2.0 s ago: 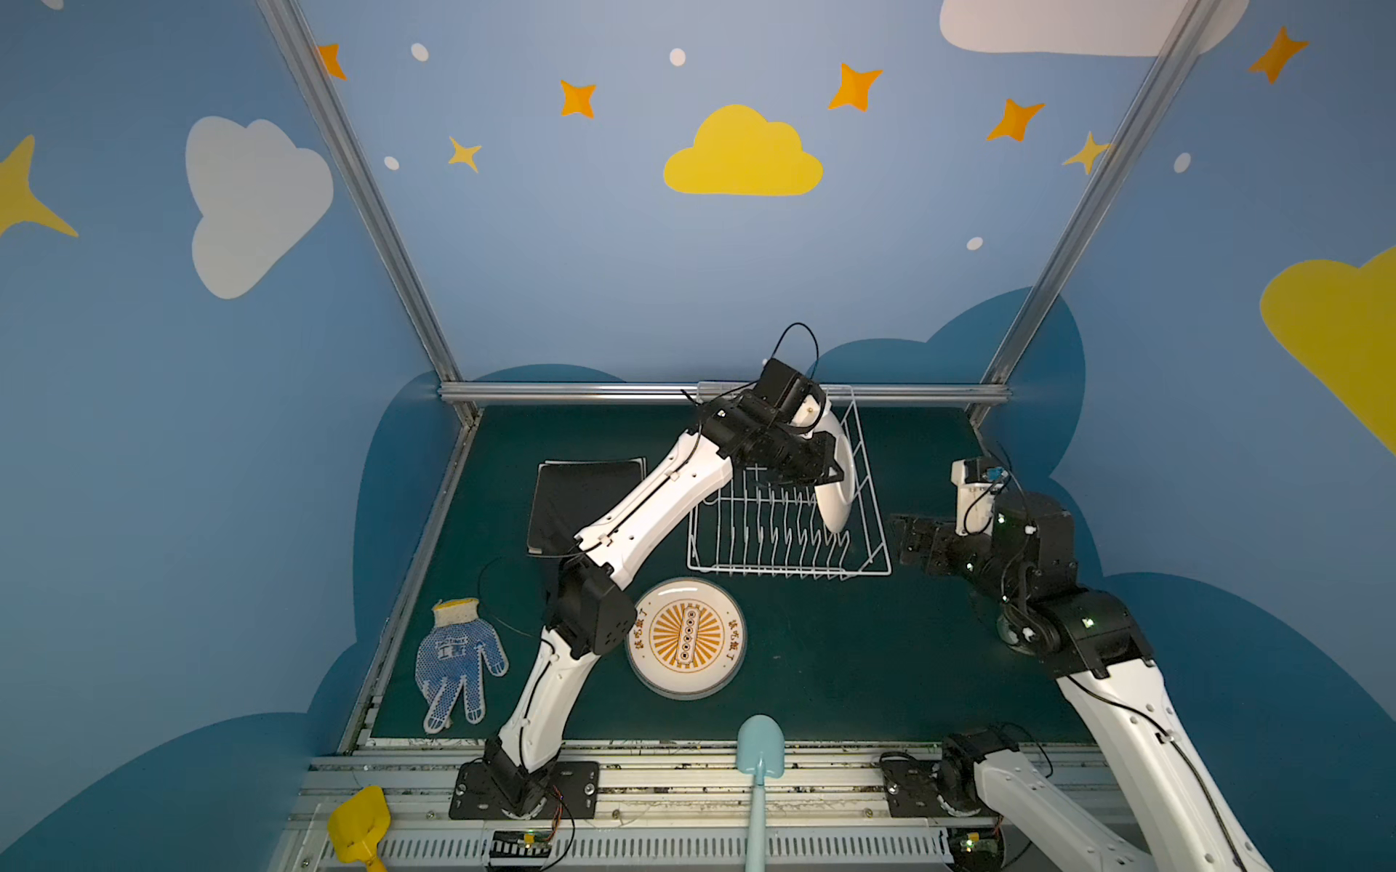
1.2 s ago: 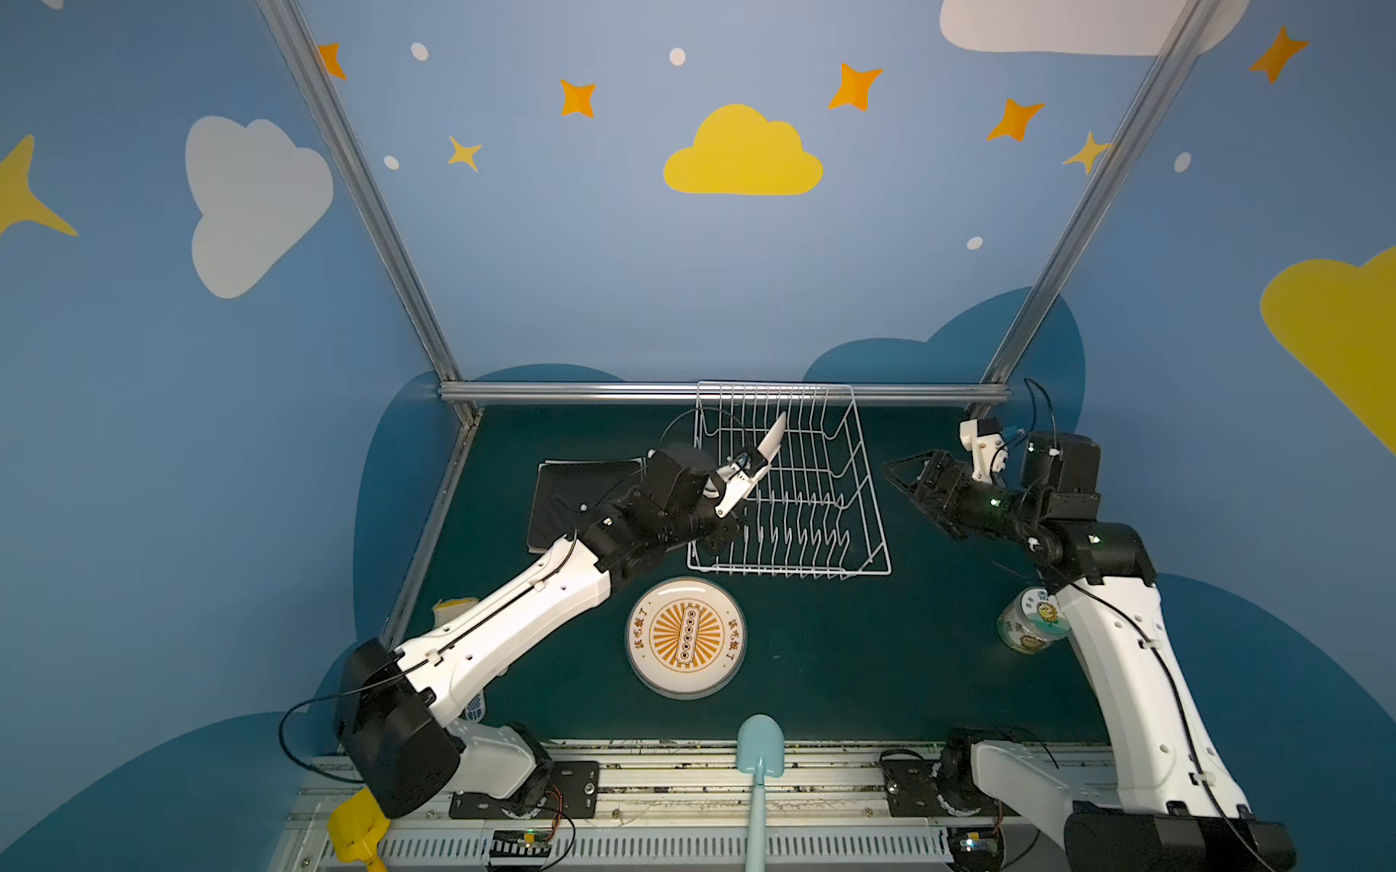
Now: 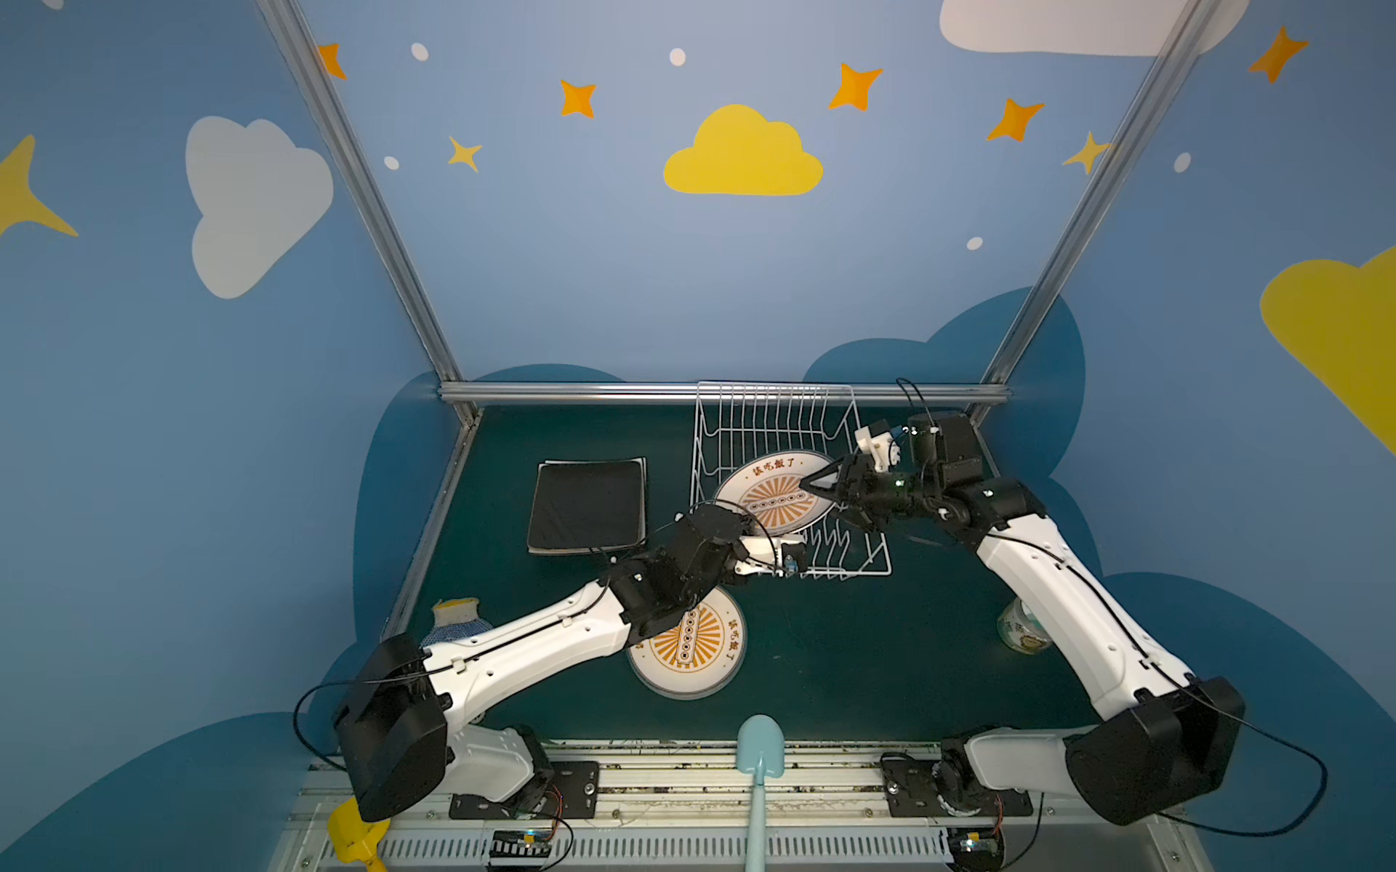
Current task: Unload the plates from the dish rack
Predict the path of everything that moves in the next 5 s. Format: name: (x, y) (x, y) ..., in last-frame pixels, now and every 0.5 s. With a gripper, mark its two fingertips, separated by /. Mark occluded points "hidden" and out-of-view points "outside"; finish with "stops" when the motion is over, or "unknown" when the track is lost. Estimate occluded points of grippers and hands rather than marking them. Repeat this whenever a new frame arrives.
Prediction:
white plate with orange sunburst pattern: (779, 493) (778, 489) (793, 470) (811, 455) (800, 462) (787, 465) (781, 467) (783, 469) (733, 511) (691, 566) (670, 641)
robot's left gripper: (751, 516)/(752, 519) (753, 512)/(753, 515) (749, 474)/(761, 529) (667, 415)/(724, 455) (713, 462)/(752, 461) (752, 476)/(768, 469) (755, 475)/(761, 472) (757, 474)/(759, 473) (709, 490)/(711, 489) (653, 581)/(656, 580) (642, 647)/(646, 646)
robot's right gripper: (802, 484)/(819, 503) (801, 503)/(804, 507) (813, 482)/(815, 485) (834, 473)/(835, 476) (822, 474)/(823, 476) (810, 478)/(811, 479) (804, 477)/(806, 479) (799, 475)/(807, 483) (815, 486)/(842, 474) (812, 546)/(838, 511) (799, 585)/(819, 535)

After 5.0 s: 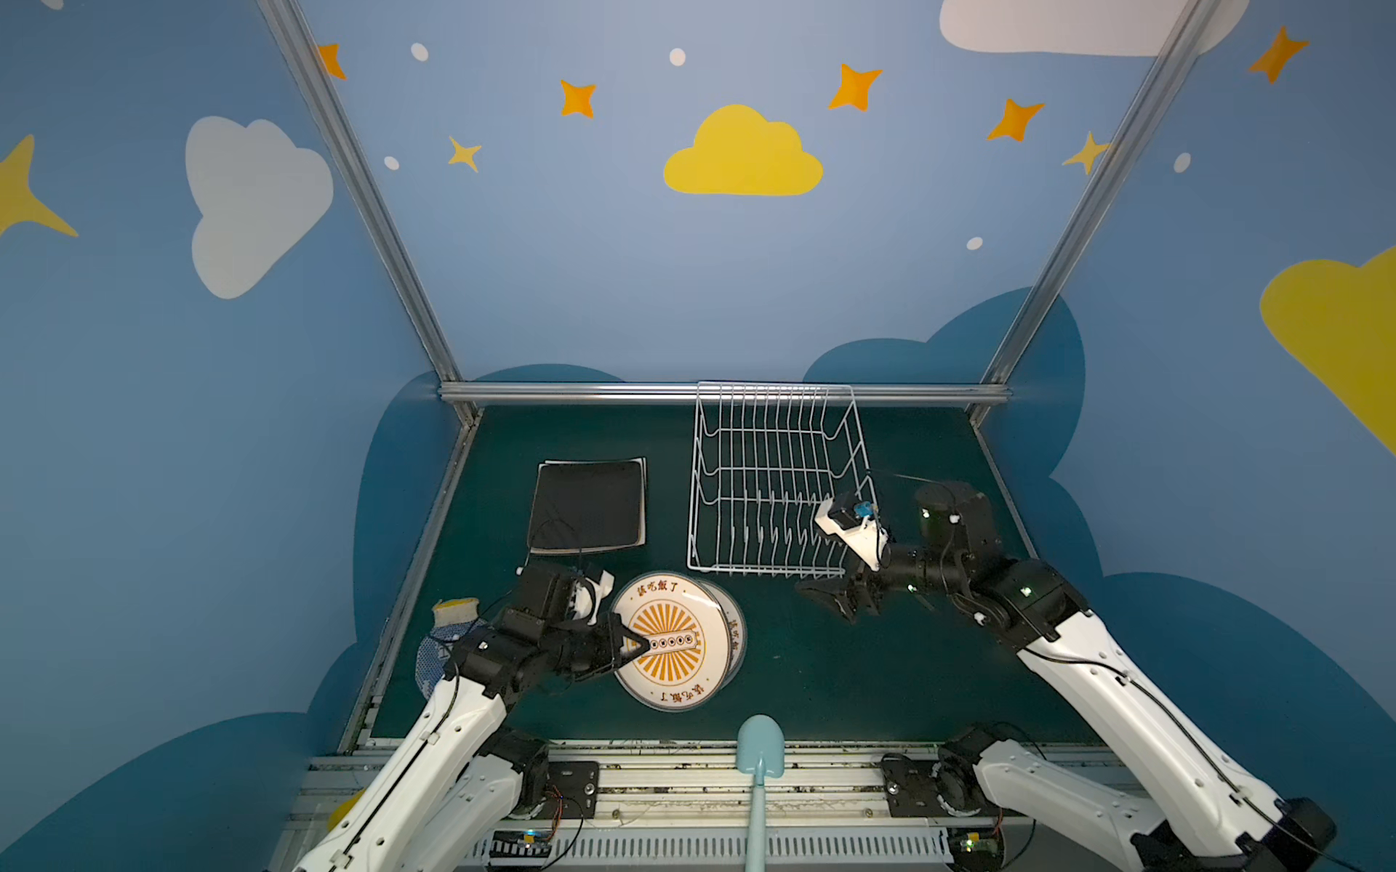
robot's left gripper: (642, 647)/(646, 646) (652, 644)/(655, 642) (652, 639)/(667, 631) (641, 634)/(675, 618) (631, 628)/(674, 609) (618, 625)/(664, 607) (611, 623)/(659, 605) (604, 566)/(655, 554) (554, 479)/(617, 489) (514, 514)/(578, 514) (514, 541)/(572, 534)
robot's right gripper: (799, 585)/(819, 535) (793, 587)/(813, 537) (793, 581)/(814, 533) (790, 579)/(813, 531) (788, 576)/(811, 530) (790, 578)/(814, 531) (792, 578)/(816, 531) (797, 565)/(825, 518) (866, 487)/(926, 459) (958, 515)/(1018, 534) (937, 539)/(989, 561)

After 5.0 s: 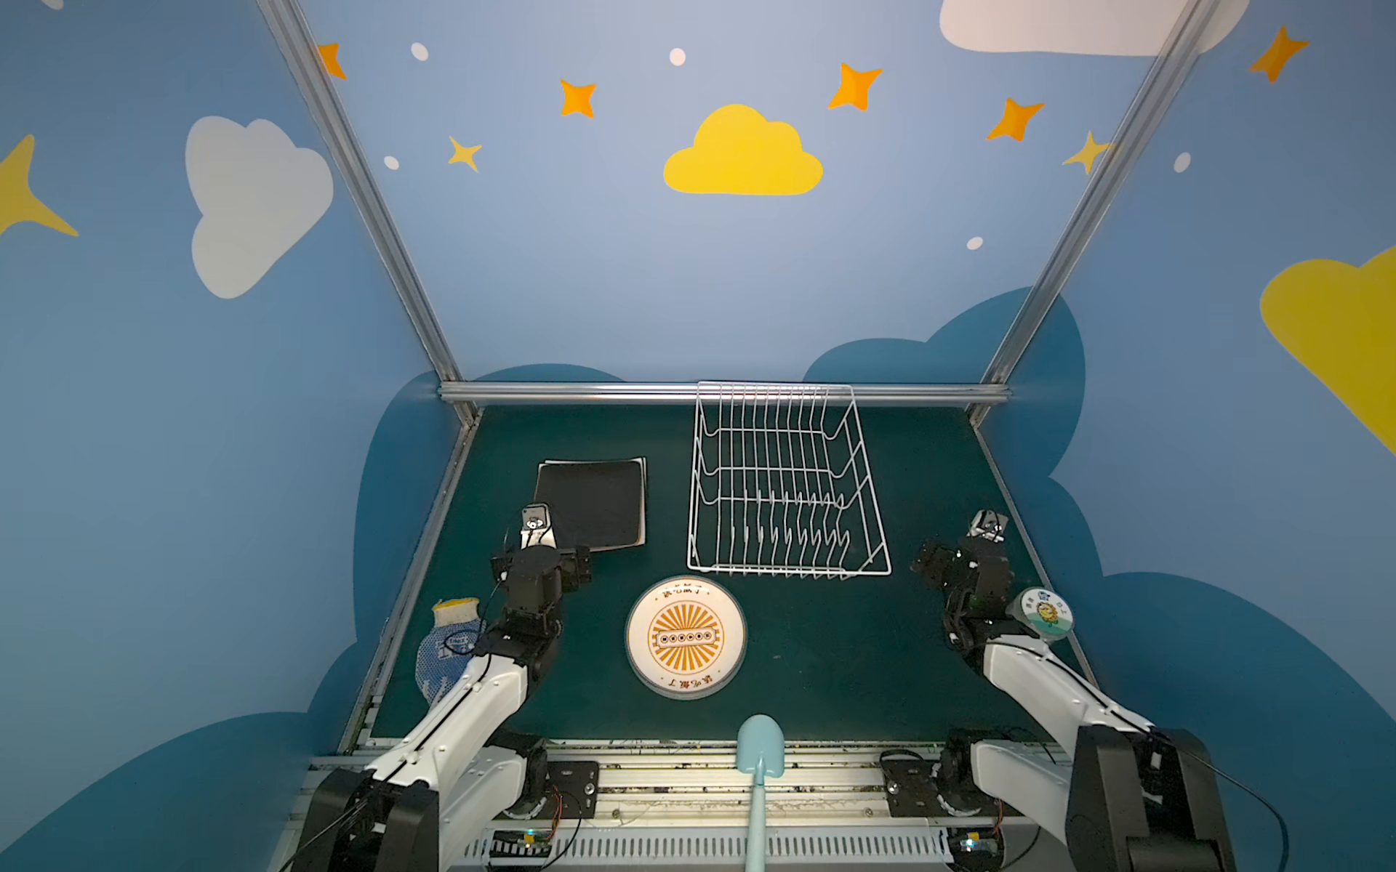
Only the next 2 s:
robot's right gripper: (936, 540)/(987, 561) (913, 537)/(963, 551) (903, 529)/(952, 540) stops

